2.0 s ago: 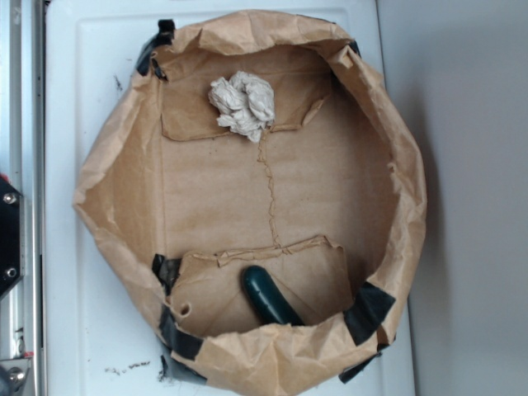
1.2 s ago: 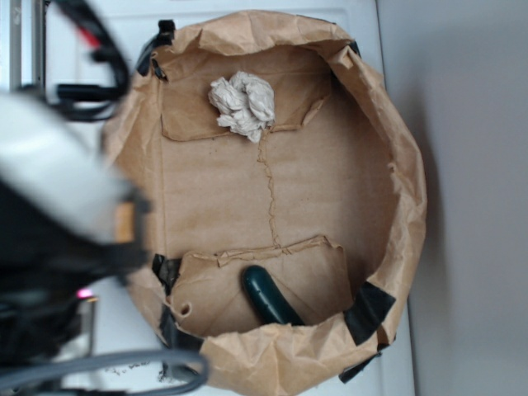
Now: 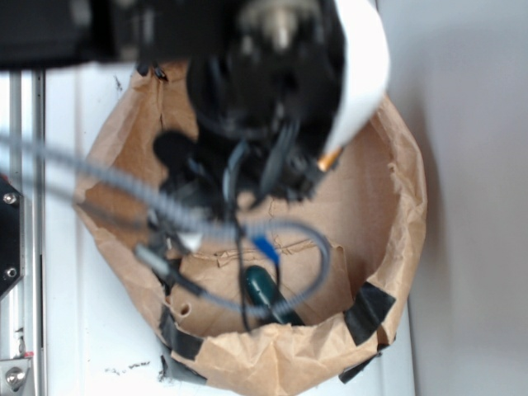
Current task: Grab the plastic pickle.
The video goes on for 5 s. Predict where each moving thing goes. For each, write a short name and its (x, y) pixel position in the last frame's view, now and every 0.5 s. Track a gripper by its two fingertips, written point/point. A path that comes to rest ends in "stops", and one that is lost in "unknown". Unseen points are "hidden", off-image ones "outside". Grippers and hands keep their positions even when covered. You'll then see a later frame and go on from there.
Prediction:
black robot gripper: (241, 161)/(285, 124) (218, 164)/(259, 126) (299, 190)/(338, 155) (184, 282)/(224, 249) (157, 289)/(196, 256) (178, 256)/(219, 219) (264, 198)/(305, 161) (219, 284)/(259, 250) (251, 292)/(288, 260) (274, 281)/(311, 250) (278, 280)/(313, 250)

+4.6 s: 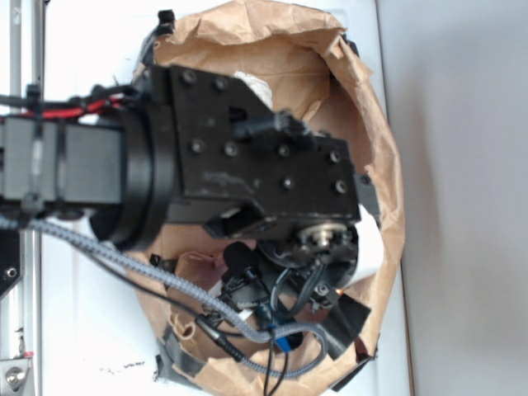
dark green plastic pickle: (276, 310) (278, 312) (279, 314) hidden hidden hidden hidden (309, 320) hidden hidden hidden
black robot gripper: (276, 279)/(312, 247) (279, 280)/(314, 251) (277, 289)/(311, 261) (267, 309)/(302, 283) (267, 314)/(301, 287) (273, 307)/(292, 291) (276, 288)/(289, 278) (298, 247)/(310, 237) (292, 270)/(315, 250) (275, 310)/(312, 279) (256, 324)/(297, 287)

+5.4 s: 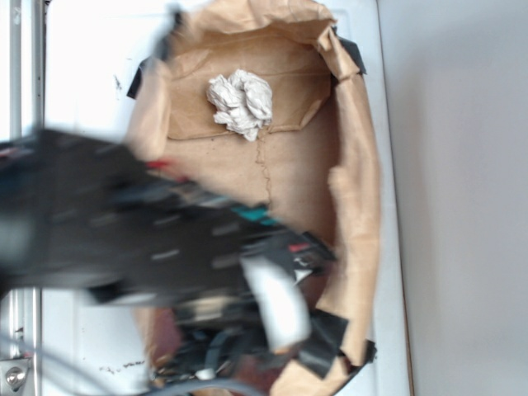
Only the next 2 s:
dark green plastic pickle: hidden (304, 322) hidden hidden (316, 297)
brown paper bag: (252, 210) (247, 208) (256, 205) (259, 205) (261, 203)
black robot gripper: (227, 334)/(264, 295) (228, 324)/(258, 279) (264, 326)/(289, 280) (272, 319)/(290, 284) (279, 312)/(285, 282)

